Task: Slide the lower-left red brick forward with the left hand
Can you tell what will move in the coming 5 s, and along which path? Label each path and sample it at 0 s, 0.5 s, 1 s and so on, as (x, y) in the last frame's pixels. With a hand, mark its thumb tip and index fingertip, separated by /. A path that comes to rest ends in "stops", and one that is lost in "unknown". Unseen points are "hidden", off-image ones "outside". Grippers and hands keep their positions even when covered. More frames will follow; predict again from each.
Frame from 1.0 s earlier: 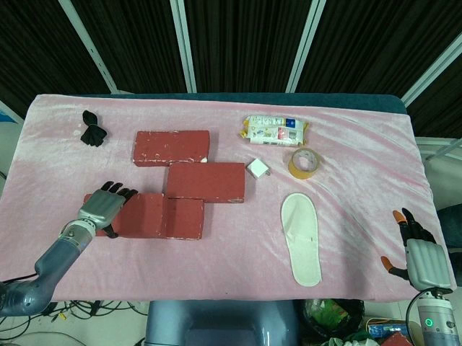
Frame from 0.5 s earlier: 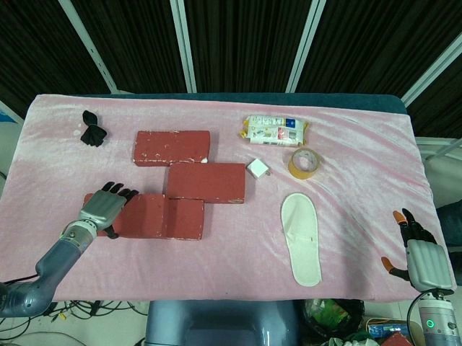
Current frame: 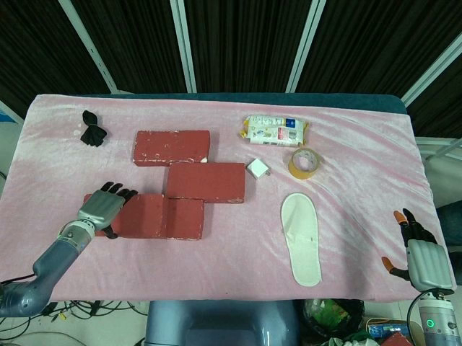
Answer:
red brick: (123, 216) (123, 206) (124, 182) (129, 168) (121, 172) (117, 175) (119, 176) (126, 178) (128, 179) stops
left hand: (116, 237)/(137, 192) (116, 226)/(136, 182) (115, 204)/(133, 158) (121, 188)/(138, 144) (115, 191)/(133, 149) (112, 193)/(129, 152) (114, 195)/(132, 154) (120, 196)/(138, 155) (123, 197)/(142, 156) (126, 199)/(144, 157) (119, 200)/(136, 156)

